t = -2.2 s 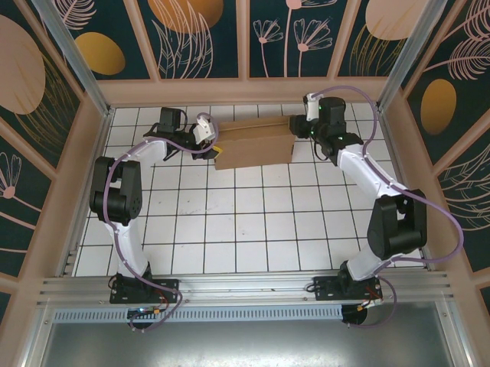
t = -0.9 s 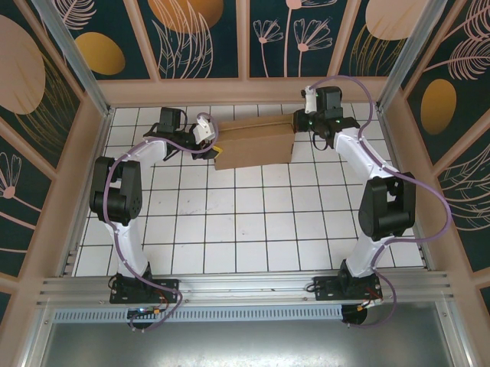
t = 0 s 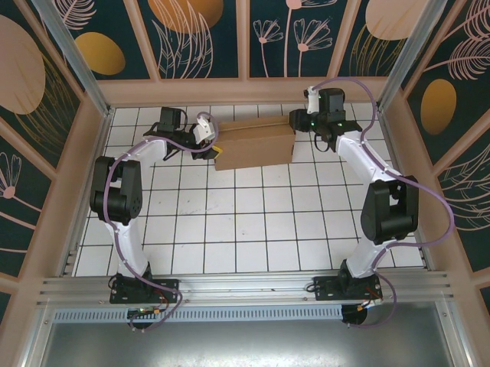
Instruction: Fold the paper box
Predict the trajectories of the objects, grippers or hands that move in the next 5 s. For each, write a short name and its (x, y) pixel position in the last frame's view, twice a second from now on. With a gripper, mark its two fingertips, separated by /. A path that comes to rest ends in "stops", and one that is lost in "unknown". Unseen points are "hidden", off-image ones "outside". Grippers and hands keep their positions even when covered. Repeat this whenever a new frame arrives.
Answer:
robot's left gripper: (218, 138)/(221, 150) (218, 139)/(221, 150) (218, 139)/(221, 150) (218, 139)/(221, 150) (218, 137)/(221, 150) (215, 140)/(222, 160) (211, 136)/(221, 157) (192, 131)/(211, 145) (191, 127)/(207, 128) (205, 131)/(215, 131) (210, 132)/(214, 132)
robot's right gripper: (292, 116)/(303, 116) (295, 120)/(300, 119) (294, 121)/(299, 121) stops

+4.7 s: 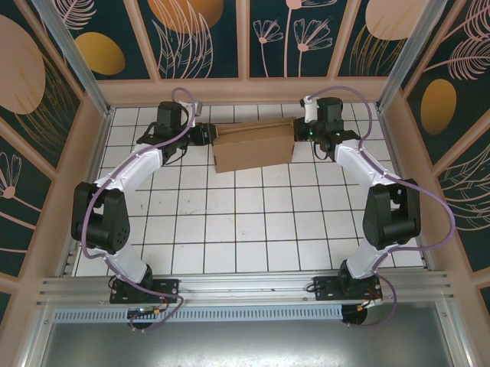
robot's left gripper: (208, 131)/(215, 131) (210, 132)/(214, 132) (214, 129)/(215, 129) (217, 128)/(218, 128) (220, 126)/(221, 126) (221, 128)/(222, 127) (220, 132)/(223, 131) (213, 135)/(229, 131) (203, 130)/(223, 123) (200, 133)/(214, 125) (205, 135)/(216, 128)
robot's right gripper: (296, 123)/(296, 123) (296, 123)/(296, 123) (297, 123)/(297, 123) (299, 123)/(299, 123) (300, 123)/(300, 123) (301, 123)/(301, 123) (302, 130)/(302, 130) (296, 135)/(296, 135) stops

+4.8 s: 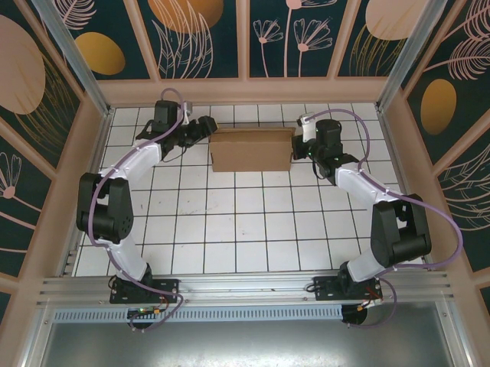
robot's left gripper: (203, 135)/(216, 127) (207, 135)/(215, 130) (208, 137)/(215, 133) (208, 139)/(216, 135) (207, 141)/(217, 135) (206, 139)/(219, 131) (211, 140)/(216, 137) stops
robot's right gripper: (294, 138)/(294, 138) (294, 138)/(294, 138) (293, 136)/(305, 133) (289, 127)/(302, 127) (292, 135)/(294, 135) (292, 135)/(294, 135) (291, 136)/(295, 137) (292, 138)/(292, 138) (285, 139)/(299, 139) (271, 135)/(287, 118) (261, 149)/(266, 130)

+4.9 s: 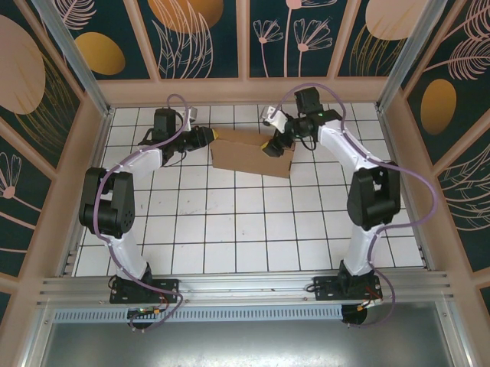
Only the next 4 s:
brown cardboard box: (252, 152) (252, 152) (253, 150) (261, 140) (266, 137) (266, 143) stops
robot's left gripper: (212, 138)/(215, 137) (210, 140)/(216, 138) (192, 144)/(210, 139) (177, 140)/(198, 135) (174, 140)/(196, 134) (164, 135)/(189, 133) (143, 154)/(170, 153) (134, 160)/(162, 158) (132, 169)/(159, 165)
robot's right gripper: (262, 147)/(269, 126) (261, 150)/(263, 138) (263, 148)/(266, 136) (265, 138)/(271, 127) (261, 147)/(274, 125) (257, 162)/(272, 140) (325, 146)/(351, 146) (332, 164)/(357, 168) (328, 166)/(353, 168)

